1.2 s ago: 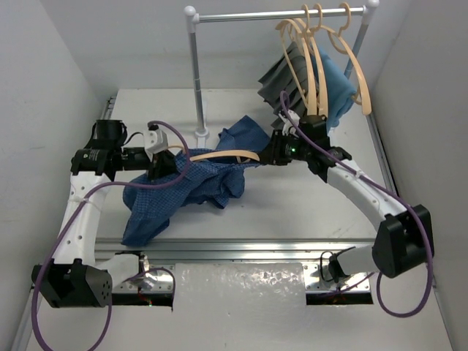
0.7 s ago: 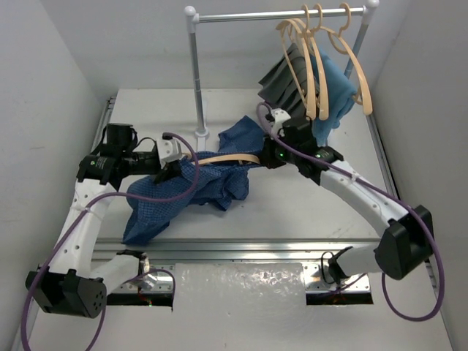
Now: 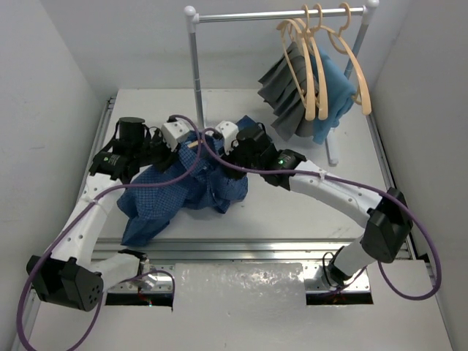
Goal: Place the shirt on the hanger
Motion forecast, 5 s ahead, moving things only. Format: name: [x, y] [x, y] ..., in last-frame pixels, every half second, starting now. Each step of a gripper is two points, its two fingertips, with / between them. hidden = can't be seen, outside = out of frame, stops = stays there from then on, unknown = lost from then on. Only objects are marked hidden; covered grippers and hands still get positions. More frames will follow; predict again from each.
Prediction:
blue checked shirt: [187, 184] [190, 184] [192, 186] [194, 188] [206, 189] [219, 185] [219, 179] [219, 171] [233, 152] [244, 125] [255, 107]
beige wooden hanger: [199, 151] [206, 160] [210, 166] [211, 168] [228, 164] [244, 156] [249, 150] [250, 136] [265, 105] [277, 65] [282, 39]
robot's left gripper: [178, 156]/[179, 158] [192, 166]/[193, 167] [197, 169]/[198, 170] [199, 170]/[199, 171] [197, 150]/[204, 173] [182, 135]/[194, 161] [170, 168]/[170, 168] [148, 147]/[148, 147] [144, 126]/[162, 142] stops
robot's right gripper: [221, 169]/[221, 169] [230, 163]/[240, 146] [218, 158]/[219, 151] [209, 172]/[210, 165] [217, 174]/[217, 173] [245, 162]/[246, 160] [246, 159]/[246, 158] [249, 151]/[250, 149] [264, 112]/[265, 111] [281, 88]/[283, 87] [278, 50]/[280, 49]

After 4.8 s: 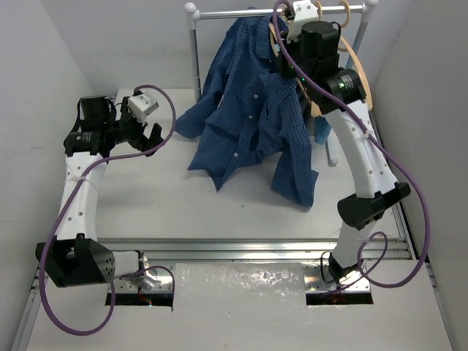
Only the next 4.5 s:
blue checked shirt: [250, 110] [262, 104] [263, 108] stops
beige wooden hanger: [283, 44] [281, 33] [279, 35] [277, 34] [276, 32] [277, 40] [277, 45] stops
robot's left gripper: [147, 125]/[165, 141] [148, 129]/[165, 145] [148, 132]/[165, 147] [149, 133]/[166, 148] [149, 137]/[166, 152] [151, 140]/[167, 155] [151, 142]/[168, 157] [153, 146]/[169, 160] [149, 166]/[168, 178] [145, 179]/[166, 187]
robot's right gripper: [281, 56]/[283, 56] [279, 43]/[282, 43] [276, 47]/[278, 47] [274, 45]/[276, 45] [273, 45]/[274, 45] [270, 58]/[277, 58] [254, 64]/[279, 57] [256, 121]/[278, 102] [271, 205]/[289, 192] [277, 201]/[300, 196]

